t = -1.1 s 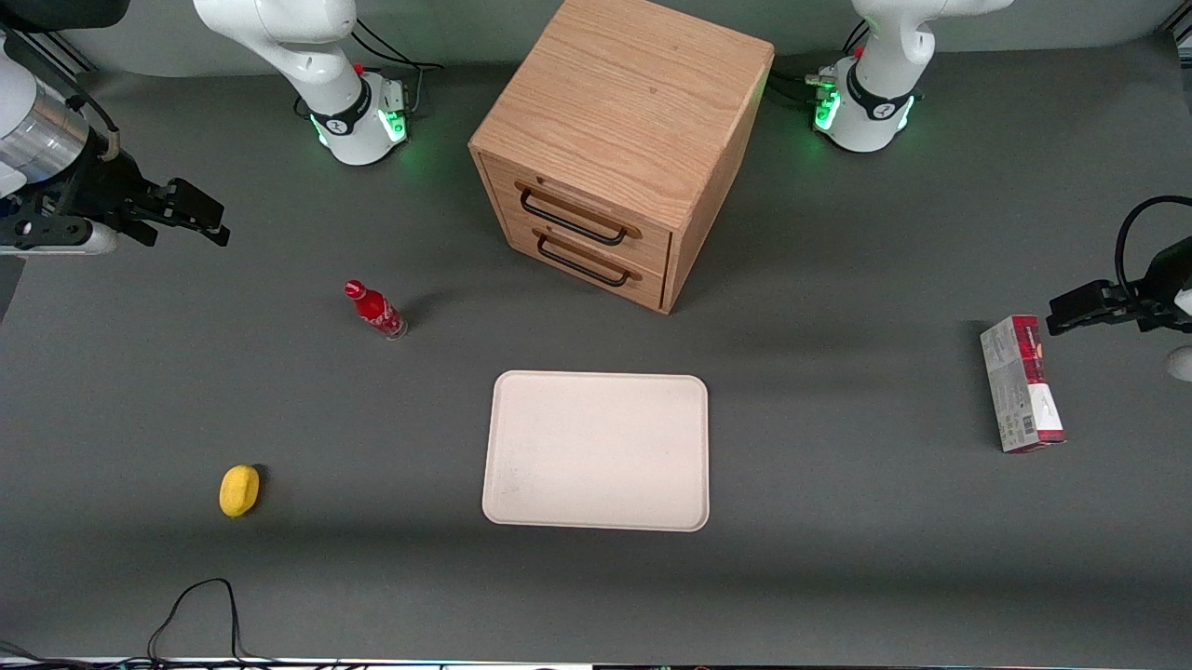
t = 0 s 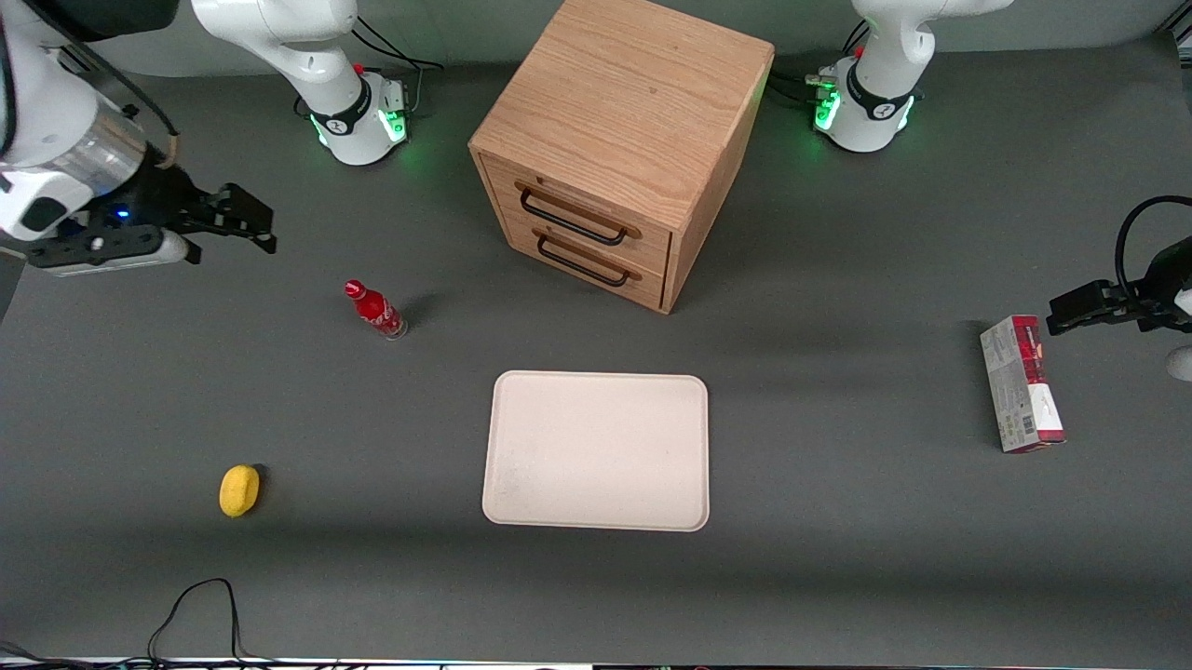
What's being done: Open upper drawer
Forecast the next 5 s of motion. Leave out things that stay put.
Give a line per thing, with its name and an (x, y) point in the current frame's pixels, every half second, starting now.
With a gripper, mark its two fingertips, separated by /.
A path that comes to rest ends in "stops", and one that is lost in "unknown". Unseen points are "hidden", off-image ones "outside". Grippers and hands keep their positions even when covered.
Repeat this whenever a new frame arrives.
wooden upper drawer with black handle: (613, 145) (613, 145) (613, 145) (613, 145) (613, 145) (613, 145) (613, 145) (613, 145) (585, 196) (558, 246) (539, 280)
gripper: (203, 258)/(273, 248) (374, 258)/(440, 226) (497, 237)/(551, 196) (535, 246)/(577, 198) (546, 255)/(580, 204) (539, 263)/(571, 212) (552, 266)/(582, 215) (555, 281)/(583, 230) (527, 318)/(552, 265) (474, 389)/(503, 335) (451, 445)/(486, 391)

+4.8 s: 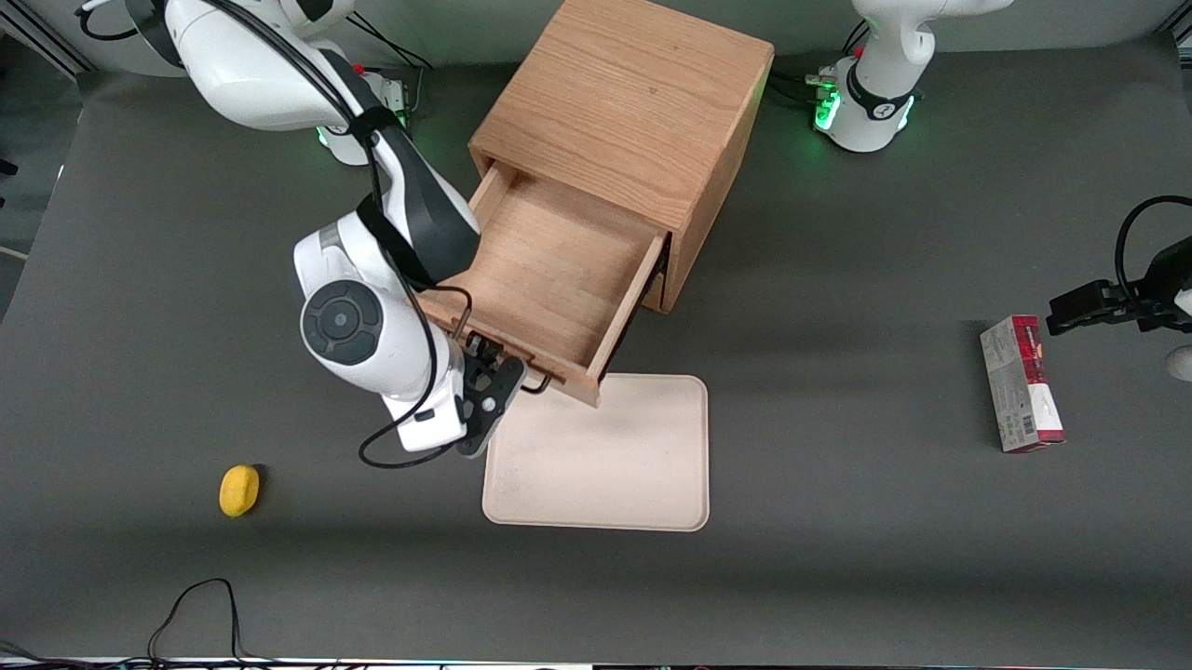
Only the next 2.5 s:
gripper: (461, 430)/(494, 376) (417, 464)/(459, 408) (261, 441)/(324, 391) (164, 333)/(231, 315) (131, 261)/(199, 254) (138, 277)/(207, 271)

